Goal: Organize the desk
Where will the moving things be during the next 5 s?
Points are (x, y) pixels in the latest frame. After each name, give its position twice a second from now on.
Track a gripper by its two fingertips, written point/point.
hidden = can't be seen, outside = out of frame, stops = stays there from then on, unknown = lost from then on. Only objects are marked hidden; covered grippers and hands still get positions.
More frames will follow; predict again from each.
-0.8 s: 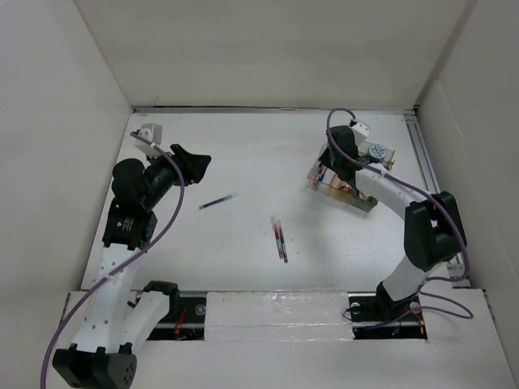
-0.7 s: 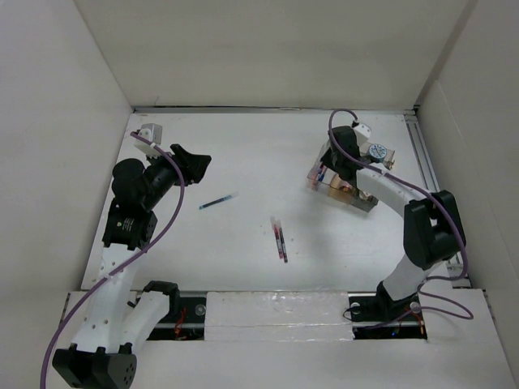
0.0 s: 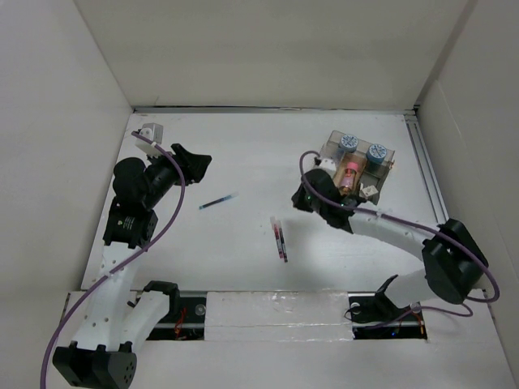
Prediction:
dark purple pen: (282, 241) (283, 241) (281, 237) (299, 200) (319, 163) (321, 168) stops
red pen: (277, 237) (274, 238) (270, 238) (268, 237) (268, 237) (268, 237) (268, 237) (268, 237) (286, 216) (316, 181) (326, 171)
robot's right gripper: (294, 196)/(295, 196) (282, 237)/(287, 236) (282, 233)/(282, 233) (303, 189)/(303, 189) (332, 153)/(332, 153) (325, 153)/(333, 160) (277, 207)/(287, 208) (267, 223)/(274, 223) (274, 212)/(275, 212) (326, 160)/(328, 161) (336, 148)/(343, 155)

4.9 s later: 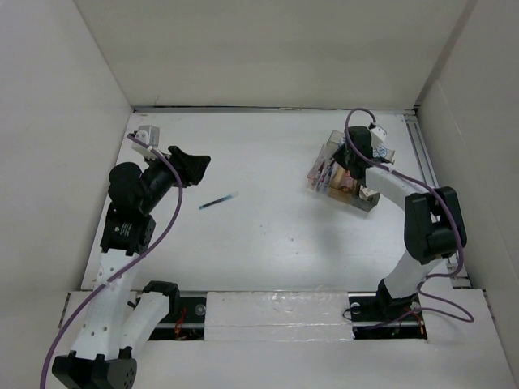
teal pen: (218, 201) (218, 201) (218, 201) (218, 200) (216, 199) (231, 201) (258, 213) (312, 160) (325, 168) stops
robot's left gripper: (195, 155)/(207, 156) (195, 155)/(207, 156) (191, 154)/(203, 154) (187, 154)/(199, 154) (180, 155)/(193, 155) (179, 155)/(192, 155) (184, 154)/(197, 154) (197, 157)/(212, 157) (198, 157)/(213, 157) (198, 157)/(213, 157) (193, 156)/(212, 157)
robot's right gripper: (338, 151)/(342, 155) (291, 163)/(291, 163) (234, 203)/(247, 203) (219, 193)/(233, 193) (218, 192)/(229, 191) (226, 195)/(230, 195) (262, 208)/(262, 208) (317, 152)/(318, 152) (333, 153)/(335, 155) (319, 153)/(327, 159) (262, 186)/(262, 186)

